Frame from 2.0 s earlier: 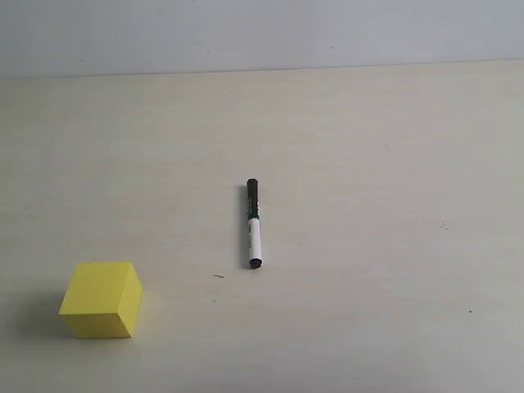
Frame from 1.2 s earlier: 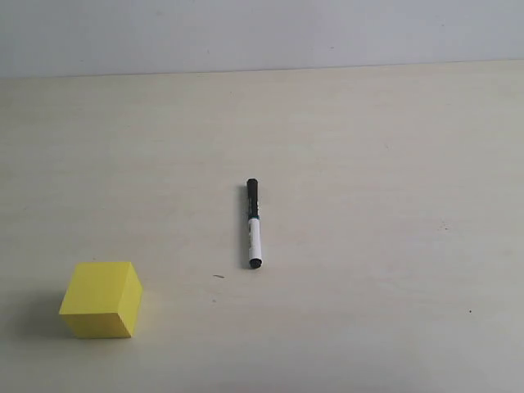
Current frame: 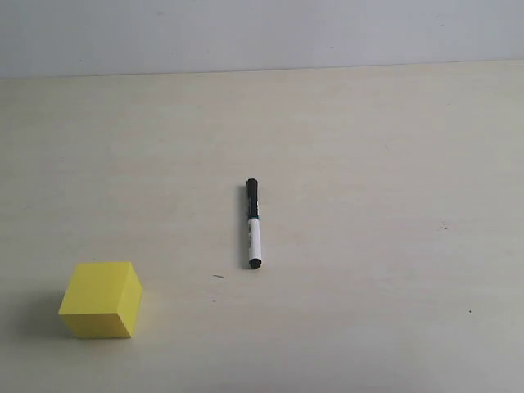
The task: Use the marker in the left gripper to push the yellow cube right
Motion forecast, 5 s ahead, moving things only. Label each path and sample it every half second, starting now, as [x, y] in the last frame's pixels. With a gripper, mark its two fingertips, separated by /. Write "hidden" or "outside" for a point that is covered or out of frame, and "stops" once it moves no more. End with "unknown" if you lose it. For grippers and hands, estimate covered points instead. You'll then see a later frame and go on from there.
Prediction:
black and white marker: [254, 223] [254, 223] [254, 223] [254, 223] [254, 223] [254, 223] [254, 223] [254, 223] [254, 223] [256, 220] [215, 163]
robot's left gripper: outside outside [217, 190]/[217, 190] [235, 215]/[275, 222] [242, 220]/[281, 226] [237, 236]/[274, 243] [241, 236]/[274, 242] [243, 237]/[275, 243] [243, 238]/[276, 243] [251, 245]/[269, 248] [211, 161]/[228, 167]

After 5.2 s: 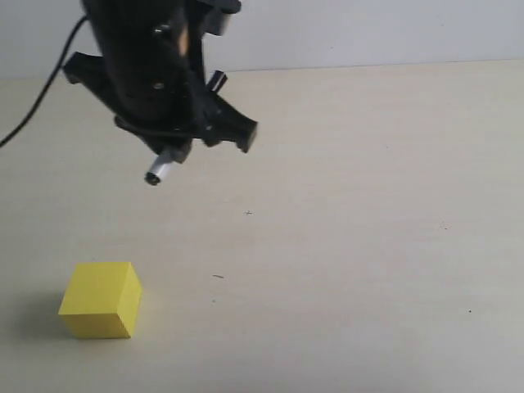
black and white marker: [187, 127] [111, 166] [35, 205] [7, 238] [13, 267] [16, 284] [16, 283] [16, 282] [16, 291] [15, 298] [21, 303]
robot's left gripper: [161, 147]/[179, 155] outside outside outside outside outside outside outside outside outside outside

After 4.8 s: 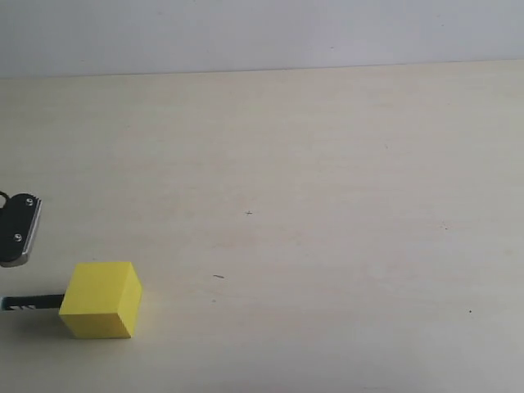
black and white marker: [15, 303] [30, 304] [45, 305] [79, 305] [100, 298] [136, 289] [137, 299] [141, 303] [137, 313] [159, 315] [162, 319]
yellow cube: [102, 300] [128, 299] [154, 298] [177, 298] [223, 300] [252, 301] [255, 303] [255, 303] [256, 303] [259, 303] [268, 305]
robot's left gripper: outside [14, 315]/[9, 332] [45, 298]/[41, 315] [49, 309]/[46, 327] [49, 303]/[45, 322] [89, 287]/[86, 306] [102, 291]/[98, 311] [113, 302]/[109, 322] [99, 310]/[95, 330] [144, 318]/[140, 339] [122, 315]/[118, 335]

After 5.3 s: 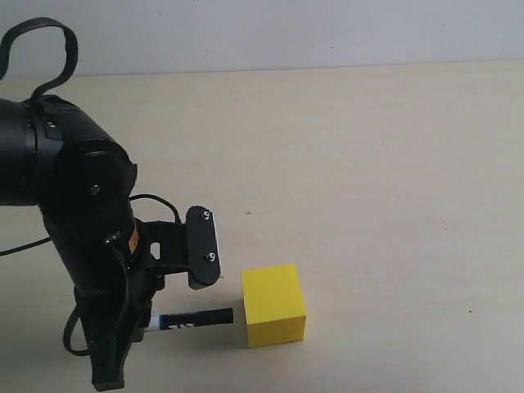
black and white marker: [164, 322] [194, 322] [227, 313] [265, 301] [283, 296] [285, 280] [275, 281] [294, 289] [325, 292] [375, 286] [304, 226]
yellow cube: [273, 305] [305, 302] [336, 297] [367, 293] [392, 291] [395, 291] [399, 290] [411, 291] [438, 293] [466, 293] [466, 293]
robot's left gripper: [132, 326]/[130, 346] [173, 330]/[172, 349] [237, 313]/[238, 332] [257, 304]/[259, 323] [250, 305]/[251, 323] [281, 278]/[284, 296] [244, 292]/[246, 310] [275, 291]/[276, 308] [279, 300]/[281, 318] [348, 293]/[351, 312] [305, 246]/[315, 260]

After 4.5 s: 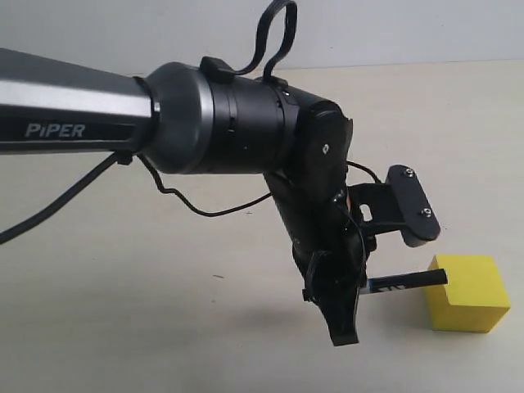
black and white marker: [375, 286] [304, 226] [248, 182] [249, 199] [249, 216] [248, 230] stops
robot's left gripper: [348, 293]/[351, 312] [305, 246]/[315, 260] [246, 219]/[263, 220] [252, 233]/[268, 232] [245, 243]/[261, 243] [246, 253]/[262, 252] [233, 256]/[270, 255] [262, 209]/[266, 209] [295, 220]/[295, 221] [238, 241]/[238, 242] [198, 182]/[198, 183]

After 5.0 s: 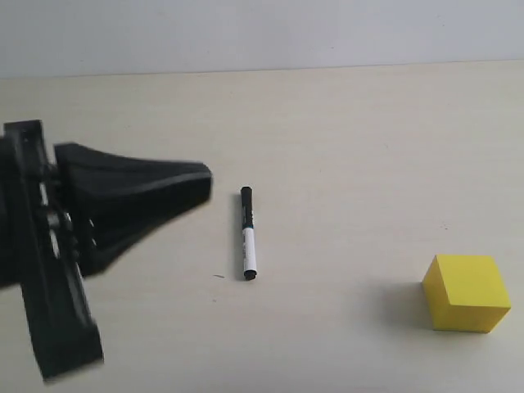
robot's left gripper: [198, 182]/[198, 183] outside outside outside outside outside outside outside stops

